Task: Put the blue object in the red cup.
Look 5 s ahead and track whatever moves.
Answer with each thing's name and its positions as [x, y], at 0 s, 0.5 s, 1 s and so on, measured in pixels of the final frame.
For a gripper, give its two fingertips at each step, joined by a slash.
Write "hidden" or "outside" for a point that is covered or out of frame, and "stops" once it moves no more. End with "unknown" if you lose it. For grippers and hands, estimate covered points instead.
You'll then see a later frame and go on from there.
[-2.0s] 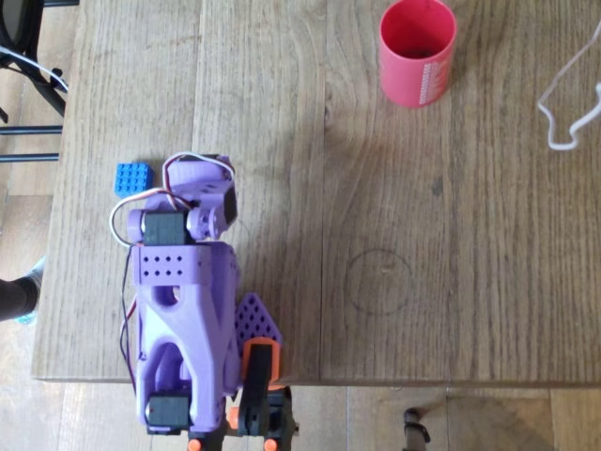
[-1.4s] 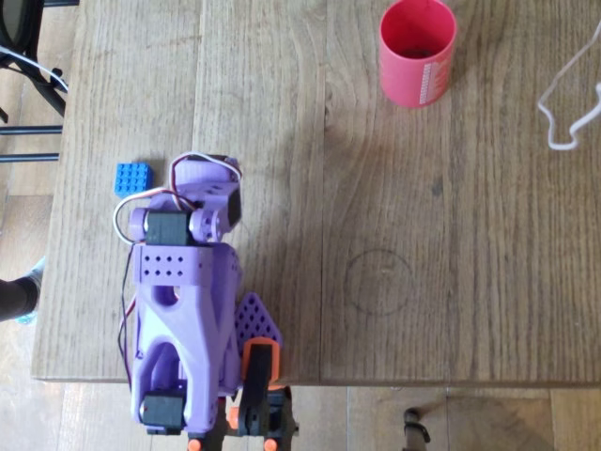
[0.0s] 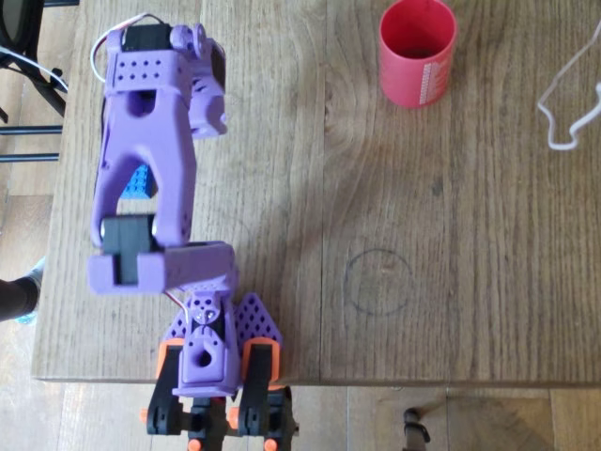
purple robot gripper: [218, 133]/[210, 129] [130, 162]/[123, 164] [130, 163]/[123, 167] [139, 133]/[111, 165] [135, 131]/[90, 176] [146, 137]/[98, 187] [152, 153]/[113, 193] [179, 129]/[147, 152] [221, 79]/[194, 82] [263, 28]/[240, 11] outside

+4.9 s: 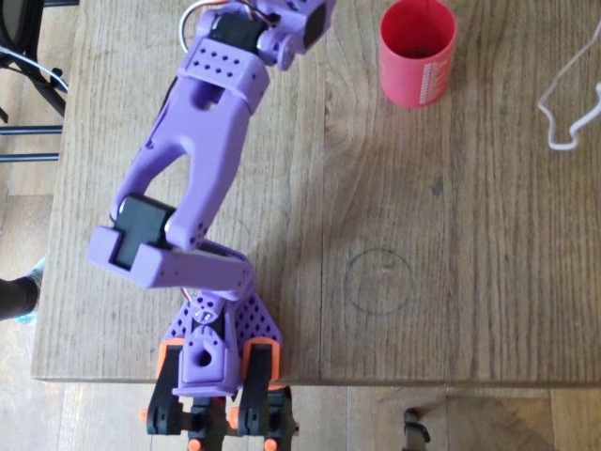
blue toy brick: hidden hidden [410, 12] [417, 38] [416, 53] stops
purple robot gripper: outside outside [421, 29]/[411, 2] [421, 30]/[402, 1] [421, 34]/[396, 0] [421, 36]/[419, 23] outside [128, 58]/[121, 58] [186, 155]/[179, 153] [223, 210]/[218, 207] [226, 213]/[221, 210]

